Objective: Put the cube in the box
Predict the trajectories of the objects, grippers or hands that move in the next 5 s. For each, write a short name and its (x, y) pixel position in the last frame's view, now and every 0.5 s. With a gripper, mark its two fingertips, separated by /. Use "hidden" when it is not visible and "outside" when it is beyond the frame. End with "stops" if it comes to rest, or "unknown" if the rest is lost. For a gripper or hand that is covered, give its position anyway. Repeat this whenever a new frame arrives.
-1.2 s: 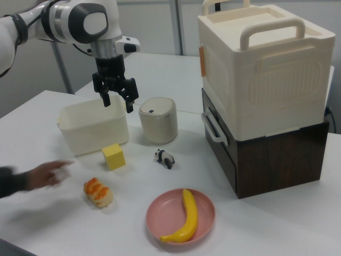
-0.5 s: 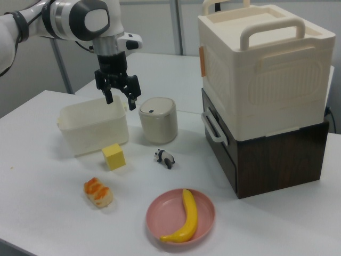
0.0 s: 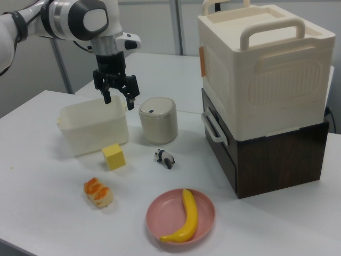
yellow cube: (113, 157) (113, 157) (113, 157) (113, 157) (110, 157) (106, 158) (103, 158) (103, 158) (103, 158) (103, 158) (102, 144)
gripper: (131, 109)/(110, 104) (127, 120)/(104, 116) (131, 144)/(106, 146) (129, 156)/(105, 164) (124, 157)/(104, 164) (115, 160)/(112, 161) (121, 148)/(109, 152) (120, 142)/(96, 150) (110, 150)/(86, 157) (112, 154)/(91, 160) (106, 128)/(91, 130)

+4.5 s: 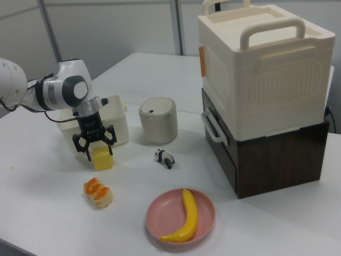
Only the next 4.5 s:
yellow cube: (103, 158) (102, 144) (100, 130) (99, 118) (100, 125) stops
gripper: (112, 154)/(91, 160) (106, 127)/(91, 130) (99, 98)/(85, 100) (101, 105)/(79, 108) (106, 104)/(83, 103) (114, 111)/(92, 110) (127, 110)/(105, 108) (127, 105)/(106, 103) (125, 105)/(104, 104) (124, 106)/(103, 104)

